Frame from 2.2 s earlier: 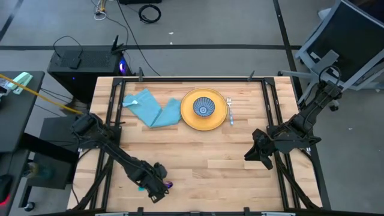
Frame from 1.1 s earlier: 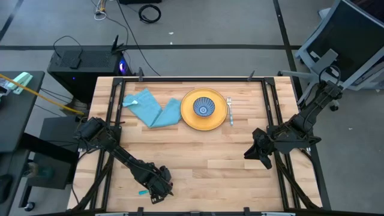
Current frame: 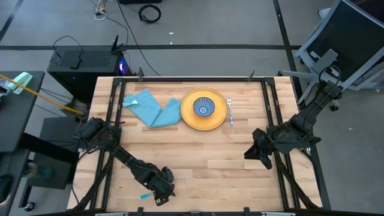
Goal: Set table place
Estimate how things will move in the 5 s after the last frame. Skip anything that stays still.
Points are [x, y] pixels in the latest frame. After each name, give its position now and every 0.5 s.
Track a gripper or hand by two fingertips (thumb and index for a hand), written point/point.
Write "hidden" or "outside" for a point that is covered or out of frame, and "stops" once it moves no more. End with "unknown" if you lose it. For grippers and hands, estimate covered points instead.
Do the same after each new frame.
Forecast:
iridescent metal spoon: [157, 193] [157, 193] [157, 193] [156, 192] [155, 187] [154, 181] [155, 169] [165, 135] [174, 101] [181, 97] [187, 101]
robot's left gripper: [160, 188]/[162, 193] [160, 188]/[162, 193] [159, 189]/[160, 193] [157, 189]/[158, 192] [159, 188]/[159, 189] [162, 189]/[162, 189] [160, 163]/[160, 163] [173, 120]/[173, 120] [179, 89]/[179, 89] [185, 89]/[185, 89] [191, 99]/[191, 99]

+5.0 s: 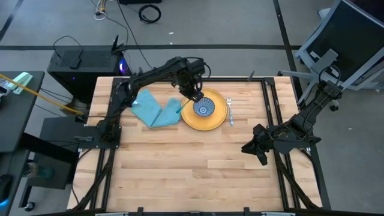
iridescent metal spoon: [188, 101] [190, 104] [191, 108] [192, 111] [191, 111] [194, 113] [195, 115] [194, 115] [194, 115] [195, 115] [199, 115]
hand on the left: outside outside outside outside [367, 11]/[364, 11] [355, 12]/[352, 11] [343, 14]/[339, 13] [337, 20]/[332, 20] [337, 26]/[331, 26] stops
hand on the right: outside outside outside outside [359, 9]/[354, 8] [351, 13]/[346, 13] [345, 19]/[340, 19] [344, 26]/[339, 27] [345, 32]/[340, 34] stops
robot's left gripper: [191, 100]/[191, 100] [192, 102]/[192, 102] [196, 107]/[196, 107] [194, 109]/[194, 109] [192, 110]/[192, 110] [198, 116]/[198, 116] [197, 112]/[197, 112] [195, 116]/[195, 116] [191, 116]/[191, 116] [200, 111]/[200, 111] [200, 114]/[200, 114]

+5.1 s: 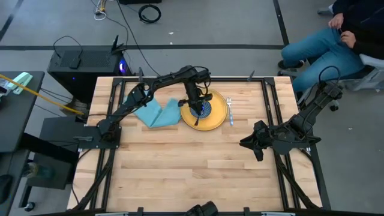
hand on the left: [338, 28]/[332, 27] [338, 27]/[333, 26] [339, 26]/[334, 25] [338, 26]/[334, 25] [338, 25]/[334, 25] [339, 23]/[334, 22] [340, 22]/[334, 21] [341, 21]/[336, 20] stops
hand on the right: [346, 32]/[341, 34] [345, 31]/[340, 33] [346, 30]/[341, 31] [347, 29]/[342, 30] [346, 29]/[341, 31] [345, 28]/[340, 30] [348, 24]/[343, 26] [348, 22]/[343, 23] [346, 22]/[341, 23] stops
robot's left gripper: [199, 114]/[200, 114] [199, 113]/[199, 113] [199, 113]/[200, 112] [199, 112]/[201, 111] [189, 98]/[190, 98] [180, 107]/[181, 107] [187, 110]/[187, 111] [185, 114]/[186, 115] [192, 112]/[192, 113] [190, 113]/[190, 114] [187, 105]/[187, 106]

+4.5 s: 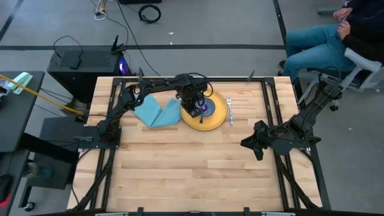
hand on the right: [346, 22]/[341, 23] [345, 23]/[340, 23] [345, 23]/[340, 23] [346, 22]/[341, 23] [345, 25]/[340, 26] [346, 26]/[341, 27] [346, 26]/[341, 27] [346, 26]/[341, 27] [346, 25]/[341, 26] [346, 25]/[341, 25] [341, 36]/[337, 38]
robot's left gripper: [190, 113]/[190, 114] [187, 105]/[187, 106] [179, 98]/[179, 99] [187, 126]/[186, 128] [210, 164]/[209, 166] [201, 166]/[199, 168] [164, 131]/[163, 133] [132, 117]/[131, 119] [110, 108]/[108, 110] [114, 113]/[113, 115] [121, 126]/[120, 127]
robot's right gripper: [241, 144]/[241, 142] [241, 144]/[241, 142] [241, 147]/[242, 145] [242, 153]/[243, 151] [252, 171]/[251, 169] [268, 175]/[264, 172] [273, 140]/[269, 137] [281, 153]/[277, 150] [344, 168]/[336, 165] [339, 160]/[332, 157] [310, 159]/[304, 156]

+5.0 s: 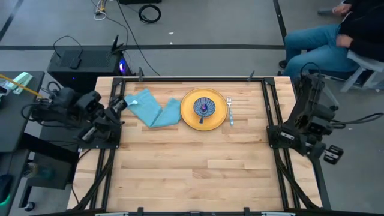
hand on the left: [340, 14]/[334, 12] [325, 8]/[319, 8] outside outside outside outside outside outside outside outside outside
hand on the right: [341, 36]/[337, 38] [341, 46]/[336, 51] [337, 47]/[334, 52] [329, 49]/[326, 54] [237, 38]/[239, 44] [188, 20]/[190, 26] [127, 10]/[131, 15] [69, 5]/[75, 9] [26, 19]/[34, 23] [14, 34]/[20, 39] outside
robot's left gripper: [121, 126]/[120, 127] [108, 119]/[106, 121] [101, 113]/[100, 114] [83, 108]/[82, 110] [73, 106]/[72, 108] [66, 105]/[65, 107] [74, 111]/[73, 113] [107, 125]/[106, 127] [117, 129]/[116, 130] [119, 130]/[118, 131] [136, 137]/[135, 139]
robot's right gripper: [310, 159]/[304, 156] [288, 138]/[284, 135] [299, 105]/[295, 101] [307, 99]/[303, 96] [307, 98]/[304, 94] [307, 98]/[304, 94] [305, 99]/[302, 96] [288, 113]/[285, 110] [280, 119]/[277, 117] [277, 120]/[274, 118] [257, 138]/[255, 135]

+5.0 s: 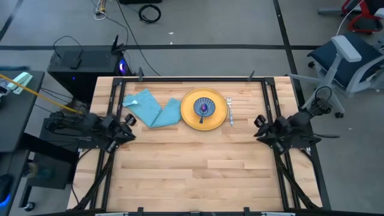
robot's left gripper: [136, 137]/[135, 139] [143, 142]/[142, 144] stops
robot's right gripper: [257, 138]/[255, 135] [243, 133]/[242, 130] [243, 136]/[242, 133] [244, 142]/[243, 139] stops

